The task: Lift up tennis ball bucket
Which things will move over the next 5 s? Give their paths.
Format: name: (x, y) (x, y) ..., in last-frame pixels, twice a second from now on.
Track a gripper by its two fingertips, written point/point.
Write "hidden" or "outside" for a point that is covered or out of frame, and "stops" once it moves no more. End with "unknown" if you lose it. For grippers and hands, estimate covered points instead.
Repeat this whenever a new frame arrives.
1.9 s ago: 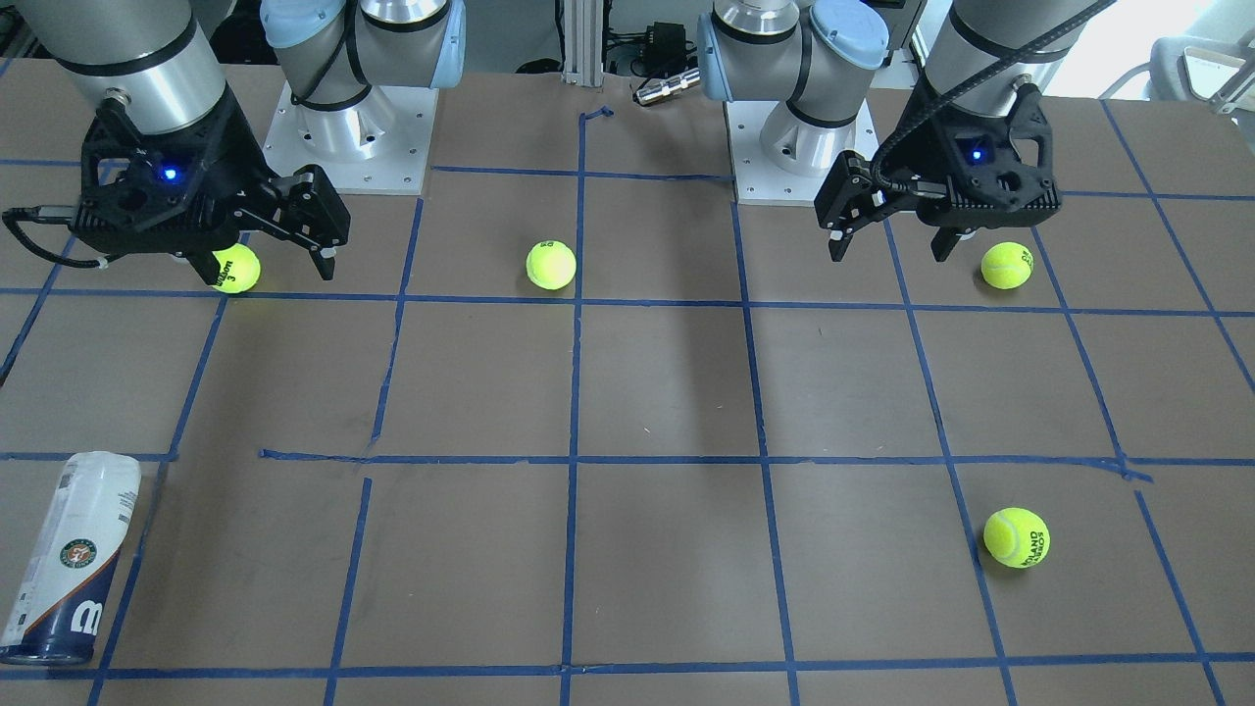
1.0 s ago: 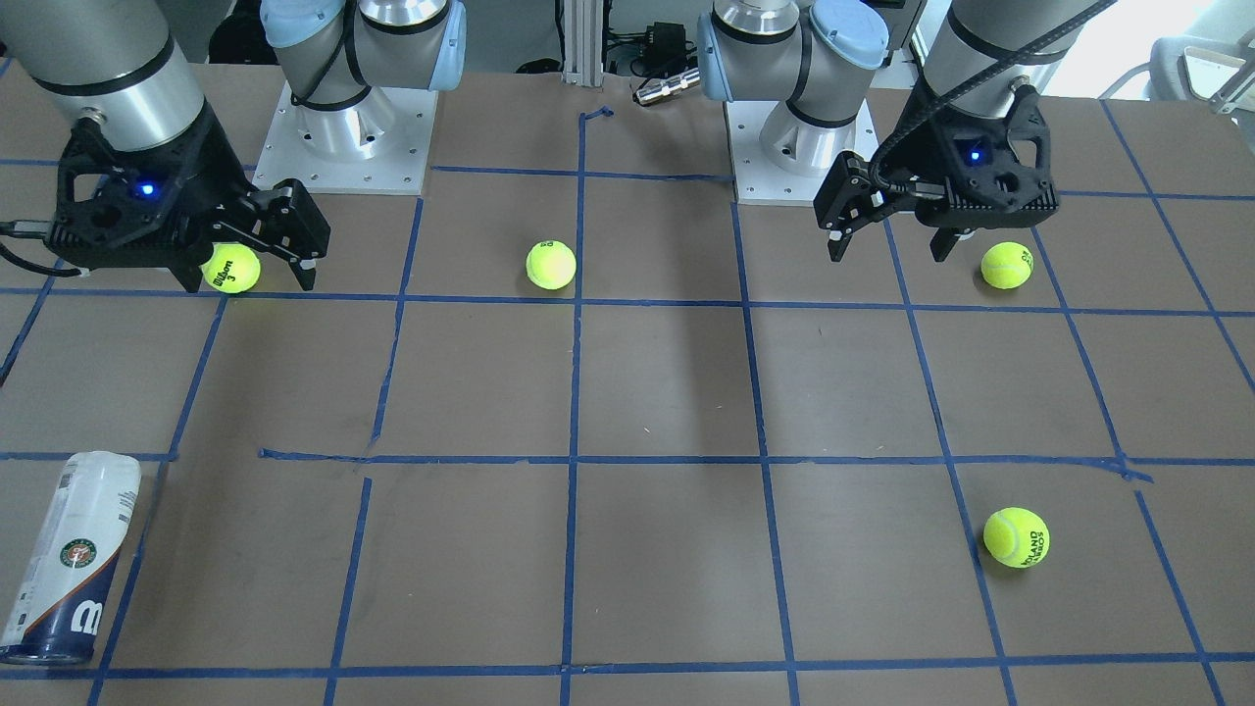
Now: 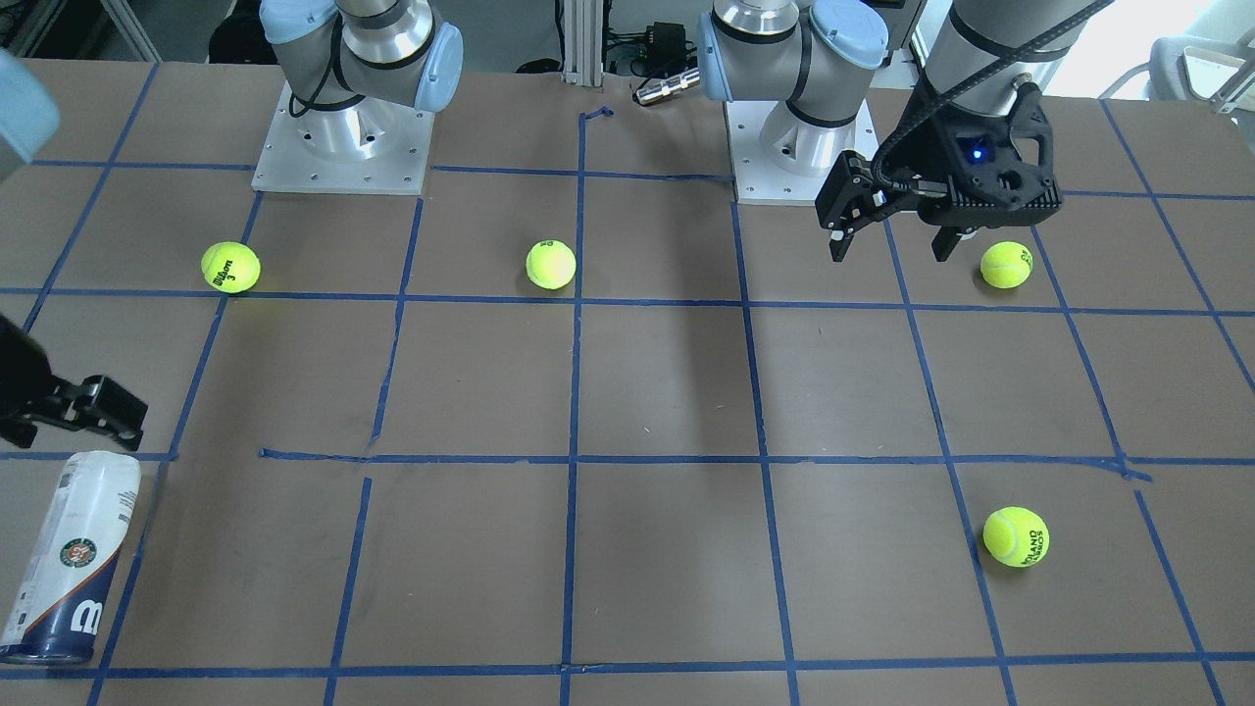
white and blue tennis ball can: (73, 559) (71, 559) (68, 559) (66, 557) (64, 556) (105, 550) (224, 536) (356, 517) (493, 497) (630, 477) (635, 479)
robot's left gripper: (932, 257)/(838, 258) (934, 257)/(840, 259) (935, 259)/(841, 260) (936, 259)/(842, 261) (936, 258)/(842, 260) (937, 258)/(842, 260) (938, 258)/(843, 260) (953, 259)/(860, 263) (1004, 260)/(910, 267) (1031, 259)/(938, 268) (1031, 258)/(938, 267)
robot's right gripper: (112, 469)/(14, 467) (86, 541)/outside (114, 569)/(30, 571) (132, 567)/(54, 570) (117, 568)/(61, 571) (155, 543)/(100, 553) (334, 521)/(282, 547) (483, 495)/(453, 536) (588, 475)/(585, 521) (641, 460)/(652, 504) (648, 457)/(655, 501)

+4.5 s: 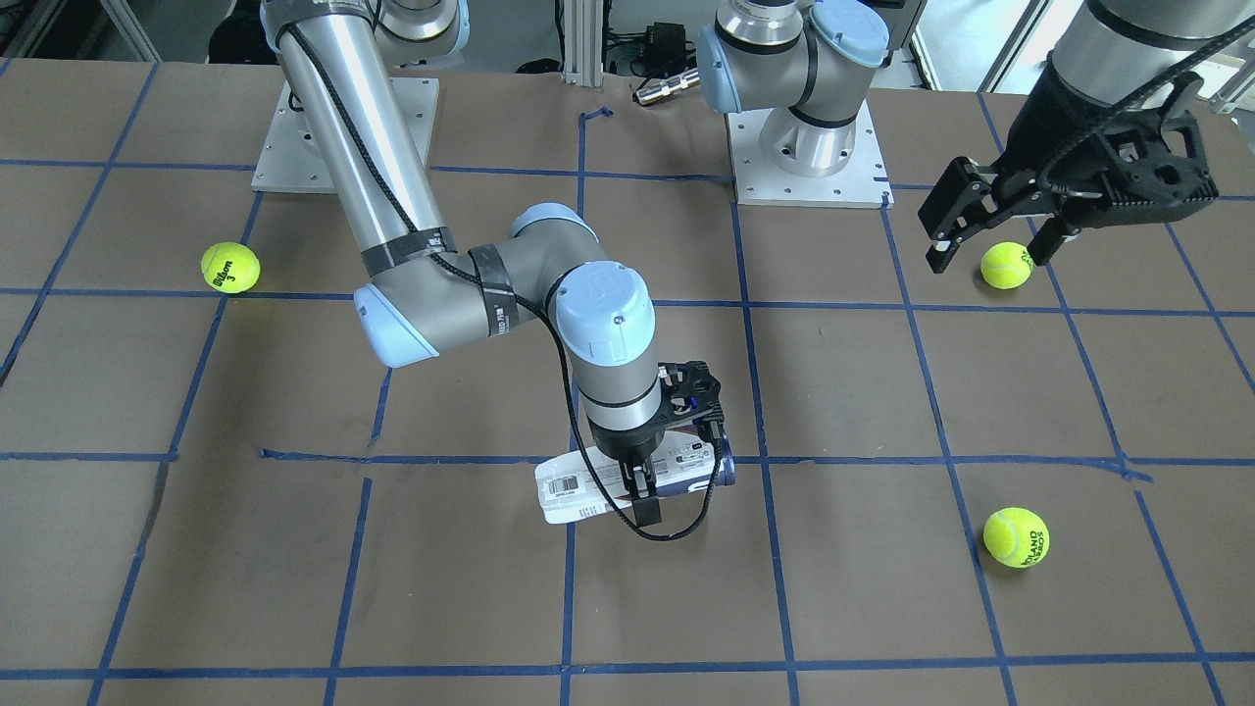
white and blue tennis ball can: (633, 477) (635, 479) (637, 482) (639, 484) (641, 501) (641, 509) stops
robot's left gripper: (1031, 259)/(938, 268) (1030, 258)/(938, 267) (1027, 258)/(934, 267) (1023, 259)/(930, 267) (1011, 261)/(919, 268) (974, 290)/(887, 288) (894, 377)/(820, 362) (828, 474)/(770, 463) (785, 514)/(737, 508) (754, 516)/(708, 512) (725, 510)/(681, 505)
robot's right gripper: (641, 460)/(652, 504) (648, 457)/(655, 501) (649, 454)/(652, 501) (639, 452)/(638, 517) (599, 445)/(582, 517) (474, 425)/(426, 503) (381, 349)/(306, 420) (331, 259)/(233, 308) (323, 240)/(216, 273) (325, 242)/(215, 257) (324, 243)/(215, 257)

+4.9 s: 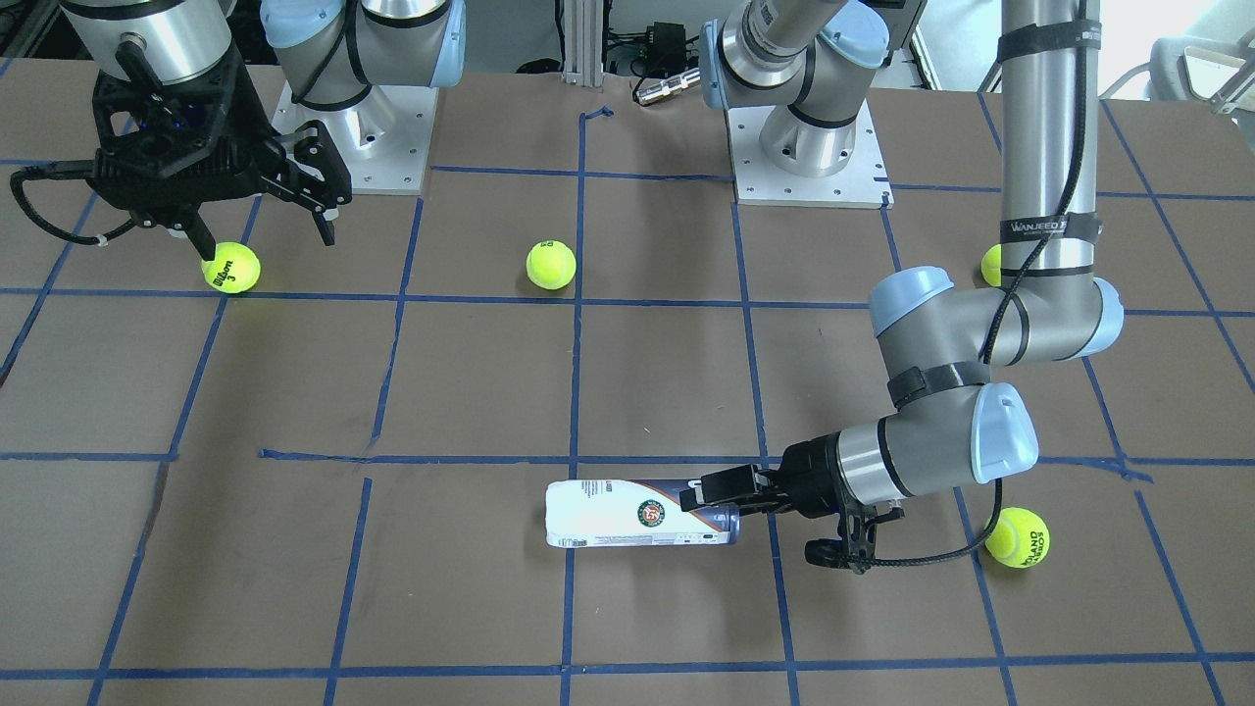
white and blue tennis ball can: (641, 512) (658, 525) (676, 538) (692, 549) (705, 556) (715, 555) (719, 537) (722, 519) stops
robot's left gripper: (727, 511)/(683, 506) (712, 508)/(675, 505) (699, 520)/(693, 520) (712, 551)/(712, 551) (687, 563)/(687, 563) (691, 551)/(691, 551) (685, 540)/(680, 540) (726, 512)/(637, 517) (769, 446)/(671, 451) (893, 359)/(790, 355) (959, 297)/(858, 294)

